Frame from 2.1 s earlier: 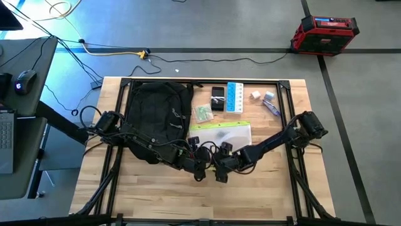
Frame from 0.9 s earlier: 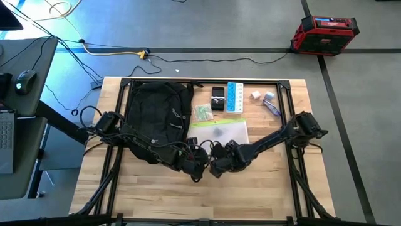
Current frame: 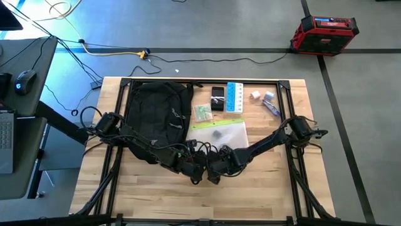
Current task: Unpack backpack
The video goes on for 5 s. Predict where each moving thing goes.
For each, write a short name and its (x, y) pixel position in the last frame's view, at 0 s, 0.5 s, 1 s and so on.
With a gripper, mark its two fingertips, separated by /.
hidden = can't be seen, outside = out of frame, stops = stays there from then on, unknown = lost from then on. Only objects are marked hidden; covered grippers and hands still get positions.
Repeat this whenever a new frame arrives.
translucent mesh zip pouch with yellow-green trim: (218, 144) (219, 147) (226, 154) (225, 153) (223, 150) stops
small black plug adapter: (217, 134) (220, 136) (228, 146) (227, 142) (225, 139) stops
robot's right gripper: (211, 171)/(217, 158) (214, 168)/(218, 162) (218, 179)/(220, 173) (214, 169)/(216, 162) (213, 172)/(215, 167) (211, 171)/(213, 163) (211, 171)/(211, 169) (226, 144)/(227, 142) (213, 109)/(214, 108) (212, 106)/(214, 105) (211, 103)/(216, 100)

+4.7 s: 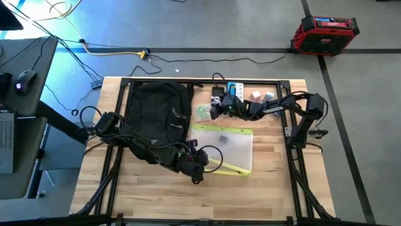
translucent mesh zip pouch with yellow-green trim: (221, 150) (222, 150) (222, 149) (222, 149) (218, 142) (218, 139) (217, 136) (214, 133) (213, 130) (216, 130) (217, 131)
pink and white card box: (204, 113) (207, 115) (210, 117) (213, 119) (208, 116) (206, 114) (205, 112) (202, 110) stops
small clear packet with green contents: (202, 112) (202, 112) (201, 112) (200, 111) (199, 106) (198, 104) (198, 102) (197, 99) stops
small black plug adapter: (223, 139) (224, 139) (225, 138) (226, 137) (219, 131) hidden hidden hidden hidden hidden hidden
robot's left gripper: (206, 157)/(206, 157) (206, 157)/(206, 157) (206, 154)/(206, 154) (208, 152)/(208, 152) (209, 156)/(209, 156) (208, 148)/(208, 148) stops
robot's right gripper: (212, 105)/(214, 104) (211, 105)/(216, 100) (219, 167)/(220, 159) (213, 156)/(217, 149) (220, 140)/(225, 135) (216, 143)/(222, 136) (214, 133)/(222, 126) (208, 126)/(215, 120) (207, 126)/(207, 126) (211, 136)/(211, 136) (219, 145)/(219, 145)

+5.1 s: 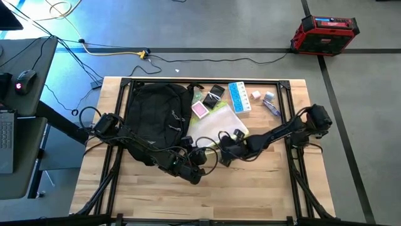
robot's left gripper: (205, 147)/(205, 147) (205, 148)/(205, 148) (205, 149)/(205, 149) (205, 150)/(205, 150) (205, 150)/(205, 150) (205, 150)/(205, 150) (205, 150)/(205, 150) (205, 161)/(205, 161) stops
robot's right gripper: (223, 146)/(223, 146) (227, 153)/(227, 152) (226, 156)/(230, 146) (221, 145)/(226, 135) (220, 143)/(225, 133) (224, 145)/(226, 141) (223, 157)/(224, 152) (228, 127)/(231, 123) (254, 109)/(258, 108) (252, 109)/(262, 107) (239, 121)/(248, 114)

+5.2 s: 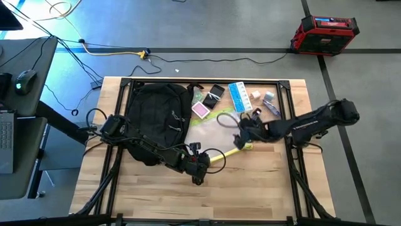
translucent mesh zip pouch with yellow-green trim: (218, 136) (218, 136) (219, 137) (219, 138) (218, 141) (216, 144) (216, 147) (216, 149) stops
blue and white pill organizer: (240, 97) (241, 97) (241, 97) (241, 97) (238, 100) (235, 104) (233, 107) (237, 107) (233, 110) (230, 112) (229, 112)
robot's left gripper: (207, 160)/(207, 160) (207, 154)/(207, 154) (207, 154)/(207, 154) (208, 154)/(208, 154) (200, 160)/(200, 165) (202, 154)/(203, 161) (211, 139)/(213, 145) (224, 118)/(226, 123) (224, 123)/(225, 125) stops
robot's right gripper: (234, 135)/(241, 126) (230, 151)/(233, 138) (230, 122)/(240, 114) (241, 98)/(251, 95) (240, 103)/(250, 100) (234, 111)/(243, 108) (233, 115)/(241, 110) (240, 111)/(249, 108) (238, 116)/(246, 113) (233, 117)/(240, 110) (235, 116)/(235, 116)

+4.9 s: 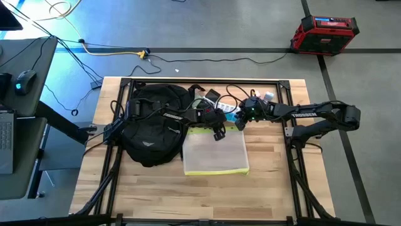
blue and white pill organizer: (229, 112) (228, 112) (227, 112) (226, 111) (228, 112) (231, 112) (230, 114) (228, 117) (228, 119) stops
robot's right gripper: (234, 117)/(236, 114) (234, 118)/(234, 118) (232, 117)/(232, 117) (232, 117)/(232, 117) (231, 121)/(231, 121) (236, 105)/(236, 105) (239, 110)/(239, 110) (234, 115)/(236, 114) (235, 119)/(240, 115) (236, 126)/(241, 122) (235, 123)/(241, 120)

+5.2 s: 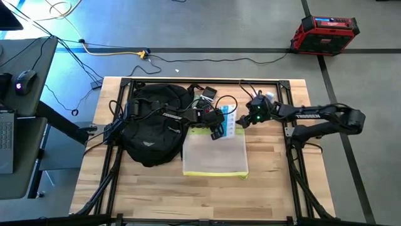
blue and white pill organizer: (226, 122) (228, 124) (230, 126) (232, 127) (233, 128) (233, 125) (239, 122) (243, 123) stops
robot's left gripper: (217, 121)/(218, 122) (217, 122)/(218, 122) (218, 123)/(218, 124) (224, 127)/(224, 128) (223, 127)/(223, 127) (218, 121)/(218, 121) (208, 163)/(208, 163) (205, 170)/(201, 175) (206, 164)/(203, 169) (207, 166)/(205, 171) (204, 161)/(202, 165)
robot's right gripper: (235, 123)/(240, 120) (241, 128)/(247, 125) (237, 127)/(243, 125) (236, 125)/(242, 124) (224, 129)/(229, 127) (227, 129)/(229, 128) (233, 121)/(235, 120) (237, 126)/(239, 124) stops

